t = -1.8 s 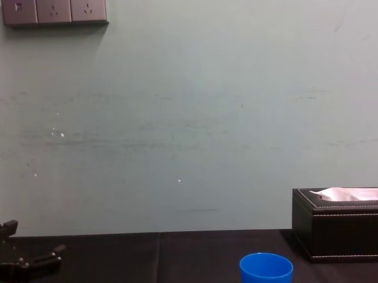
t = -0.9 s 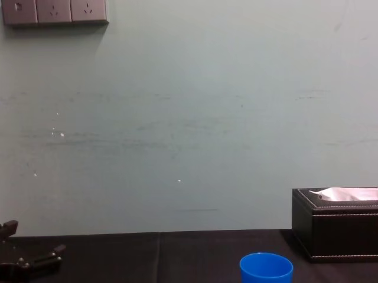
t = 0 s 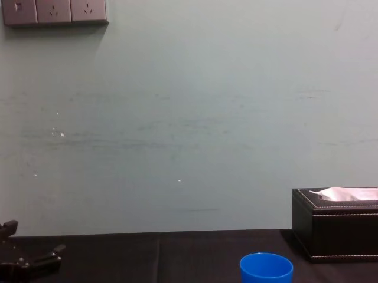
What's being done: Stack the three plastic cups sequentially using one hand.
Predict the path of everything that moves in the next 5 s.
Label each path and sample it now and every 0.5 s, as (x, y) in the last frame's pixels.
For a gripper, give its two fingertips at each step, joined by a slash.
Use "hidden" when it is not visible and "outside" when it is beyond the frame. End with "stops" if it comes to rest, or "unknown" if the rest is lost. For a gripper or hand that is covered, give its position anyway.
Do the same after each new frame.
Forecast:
purple plastic cup: hidden (358, 282) (322, 240) (289, 210) (273, 223) (270, 233) (267, 243) (266, 246) (266, 272) (266, 278) (266, 278)
right gripper: outside outside outside (269, 213)/(300, 197) (252, 227)/(284, 210) (250, 238)/(280, 221) (247, 249)/(277, 231) (246, 252)/(277, 234) (244, 254)/(281, 234) (243, 255)/(282, 233) (253, 228)/(296, 209)

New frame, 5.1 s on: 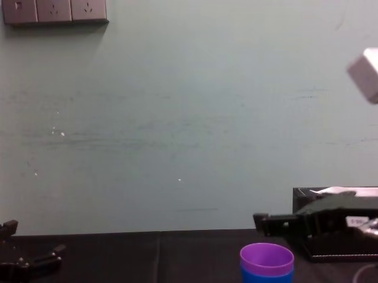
right gripper: (256, 221)/(299, 203) (313, 270)/(355, 239) outside outside outside outside outside outside outside outside outside

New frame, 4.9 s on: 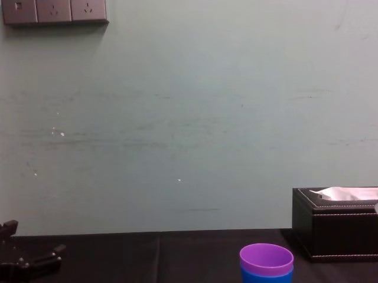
lime green plastic cup: hidden hidden hidden hidden hidden (265, 202) (265, 212) (264, 220) (265, 227) (265, 234) (266, 257)
right gripper: outside outside outside outside outside (236, 211)/(273, 195) (238, 221)/(271, 206) (238, 228)/(270, 213) (239, 235)/(270, 220) (240, 243)/(270, 227) (238, 244)/(274, 226)

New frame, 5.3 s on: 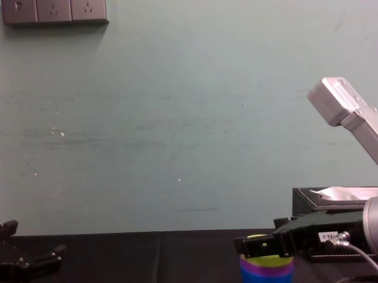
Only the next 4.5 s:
right gripper: (236, 245)/(276, 225) (236, 235)/(277, 215) (289, 196)/(339, 182) (345, 239)/(372, 222) (353, 254)/(377, 235) stops

